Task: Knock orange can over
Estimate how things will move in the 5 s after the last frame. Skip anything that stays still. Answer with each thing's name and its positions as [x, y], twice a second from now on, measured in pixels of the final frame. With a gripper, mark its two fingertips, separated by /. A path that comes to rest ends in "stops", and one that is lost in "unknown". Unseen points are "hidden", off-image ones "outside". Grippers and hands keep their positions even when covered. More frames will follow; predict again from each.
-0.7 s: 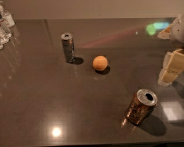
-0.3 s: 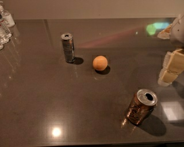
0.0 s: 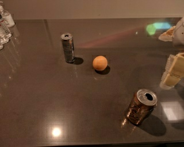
orange soda can: [141, 107] [141, 107] [141, 107] [141, 107] [141, 107] [141, 107] [141, 107] [140, 102] [143, 98] [151, 91] [160, 89]
robot gripper: [159, 39]/[163, 87] [164, 46]/[172, 100] [162, 57]/[173, 113] [155, 67]/[169, 123] [146, 73]/[158, 127] [140, 76]/[150, 125] [134, 80]/[141, 123] [132, 88]/[136, 112] [134, 85]/[137, 106] [141, 79]/[144, 100] [149, 77]/[153, 97]

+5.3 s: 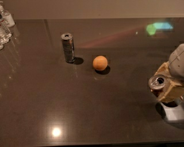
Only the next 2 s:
orange soda can: [165, 91] [164, 95] [160, 94] [155, 92] [150, 89]
robot gripper: [154, 79]/[158, 99] [151, 83]/[157, 105] [147, 82]/[158, 110] [143, 78]/[159, 116] [138, 73]/[161, 121]

